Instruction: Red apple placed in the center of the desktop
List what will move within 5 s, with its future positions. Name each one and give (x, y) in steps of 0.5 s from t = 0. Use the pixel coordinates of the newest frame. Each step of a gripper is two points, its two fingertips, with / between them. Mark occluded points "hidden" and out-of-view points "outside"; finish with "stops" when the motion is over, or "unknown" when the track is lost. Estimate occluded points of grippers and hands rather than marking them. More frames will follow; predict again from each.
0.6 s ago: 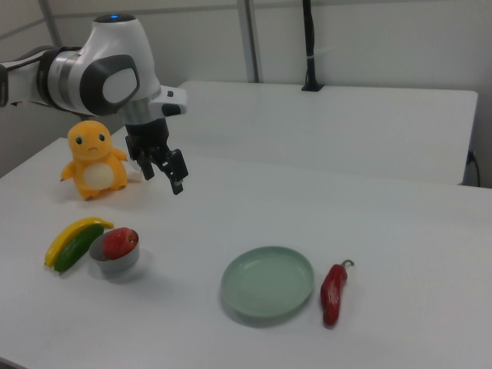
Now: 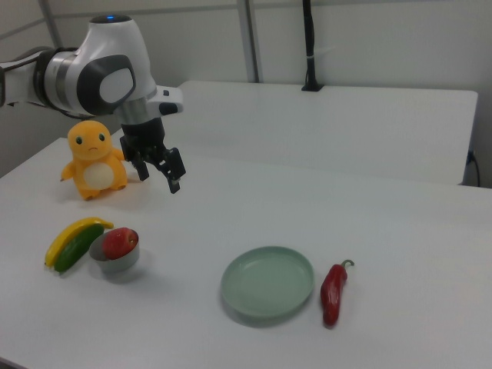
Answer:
red apple: (119, 244) (119, 244) (119, 244) (119, 245) (118, 245) (118, 245) (117, 236) (131, 226) (156, 220) (181, 215) (187, 216)
gripper: (176, 191)/(147, 180) (161, 199)/(134, 189) (125, 218)/(97, 211) (126, 232)/(93, 232) (129, 236)/(96, 237) (126, 241)/(103, 243) (126, 236)/(103, 237) (127, 213)/(104, 214) (163, 204)/(141, 204) (188, 214)/(168, 210) (194, 216)/(174, 213)

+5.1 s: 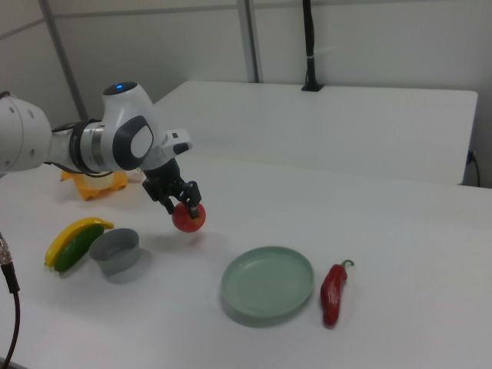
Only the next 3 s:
red apple: (188, 216) (200, 217) (207, 218) stops
gripper: (195, 216)/(174, 213) (198, 217)/(170, 213) (198, 217)/(170, 213) (192, 208)/(164, 205) (171, 197)/(142, 194) (149, 179)/(120, 172) (146, 179)/(117, 172)

